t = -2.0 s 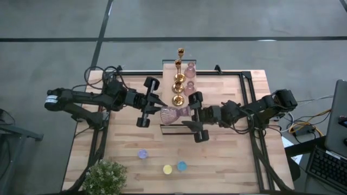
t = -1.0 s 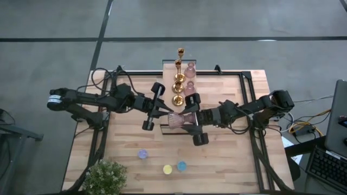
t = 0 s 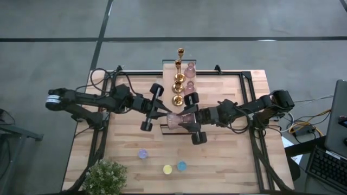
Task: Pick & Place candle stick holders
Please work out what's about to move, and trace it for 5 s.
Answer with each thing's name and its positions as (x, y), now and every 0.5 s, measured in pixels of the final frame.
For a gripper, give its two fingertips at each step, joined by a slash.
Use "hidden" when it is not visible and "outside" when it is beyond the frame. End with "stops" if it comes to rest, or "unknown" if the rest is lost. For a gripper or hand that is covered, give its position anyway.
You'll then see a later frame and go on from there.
pink ribbed glass candle holder: (179, 120) (184, 113) (189, 106) (192, 100) hidden hidden hidden hidden (191, 102) stops
robot's left gripper: (171, 111)/(170, 113) (172, 113)/(170, 118) (164, 114)/(162, 119) (161, 115)/(159, 120) (157, 114)/(155, 120) (156, 114)/(154, 119) (156, 115)/(155, 120) (155, 115)/(154, 120) (145, 125)/(143, 129) (140, 135)/(138, 139) (141, 137)/(139, 142)
robot's right gripper: (180, 124)/(178, 116) (174, 120)/(173, 114) (181, 109)/(181, 103) (187, 98)/(189, 94) (184, 97)/(187, 93) (183, 98)/(186, 95) (183, 97)/(185, 93) (183, 97)/(187, 89) (185, 112)/(187, 103) (185, 125)/(186, 120) (197, 126)/(197, 126)

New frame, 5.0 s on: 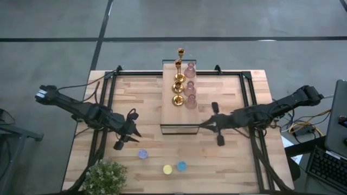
purple candle in glass: (143, 154) (143, 154) (143, 154) (143, 154) (143, 154) (143, 154) (143, 154) (142, 150) (143, 119) (152, 86) (161, 70)
robot's left gripper: (141, 137)/(139, 142) (142, 143)/(140, 147) (140, 154)/(137, 158) (142, 157)/(140, 160) (140, 159)/(140, 159) (140, 157)/(139, 159) (141, 158)/(140, 158) (140, 153)/(140, 153) (144, 123)/(144, 123) (152, 86)/(152, 86) (163, 69)/(163, 69)
robot's right gripper: (197, 126)/(197, 126) (211, 115)/(211, 115) (213, 113)/(213, 113) (213, 111)/(213, 111) (213, 111)/(213, 111) (213, 111)/(213, 111) (213, 111)/(213, 111) (213, 111)/(213, 111) (214, 114)/(214, 114) stops

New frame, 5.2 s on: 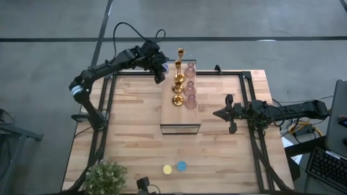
robot's left gripper: (165, 69)/(165, 69) (166, 70)/(166, 70) (167, 69)/(167, 70) (167, 70)/(168, 70) (166, 68)/(167, 71) (159, 80)/(160, 83) (158, 114)/(157, 118) (158, 146)/(155, 149) (162, 162)/(159, 165) (165, 169)/(162, 172) (164, 170)/(162, 171)

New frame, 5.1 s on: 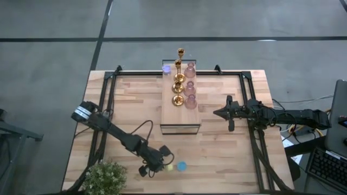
yellow candle in glass: (169, 167) (170, 165) (170, 164) (171, 163) (171, 163) (171, 163) (171, 163) (171, 163) (171, 163) (170, 161) (163, 154)
robot's left gripper: (164, 169)/(162, 171) (166, 167)/(166, 167) (167, 163)/(166, 164) (166, 163)/(166, 164) (165, 163)/(164, 167) (166, 160)/(165, 166) (166, 161)/(165, 166) (167, 163)/(166, 168) (167, 164)/(167, 166) (166, 166)/(166, 166) (155, 161)/(155, 161)

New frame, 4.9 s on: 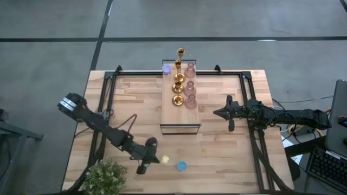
yellow candle in glass: (164, 160) (159, 133) (153, 106) hidden hidden hidden hidden (165, 83) (166, 84) stops
robot's left gripper: (159, 163)/(159, 163) (148, 143)/(148, 143) (149, 109)/(149, 109) (156, 89)/(156, 89) (161, 86)/(161, 86) (164, 84)/(164, 85) (164, 82)/(164, 84) (157, 78)/(157, 80) (159, 77)/(158, 79) (162, 80)/(162, 81) (155, 88)/(154, 89)

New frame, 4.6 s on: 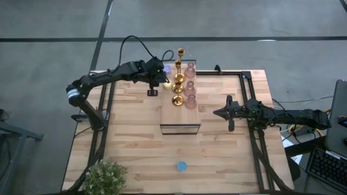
blue candle in glass: (182, 166) (182, 166) (182, 166) (182, 166) (182, 166) (181, 166) (181, 165) (181, 164) (166, 152) (151, 141) (150, 115)
robot's left gripper: (160, 79)/(160, 81) (155, 93)/(155, 94) (158, 135)/(156, 138) (165, 163)/(161, 167) (175, 165)/(172, 168) (178, 166)/(175, 168) (178, 166)/(175, 168) (176, 166)/(176, 166) (165, 160)/(165, 160) (144, 147)/(144, 148) (148, 120)/(148, 120)

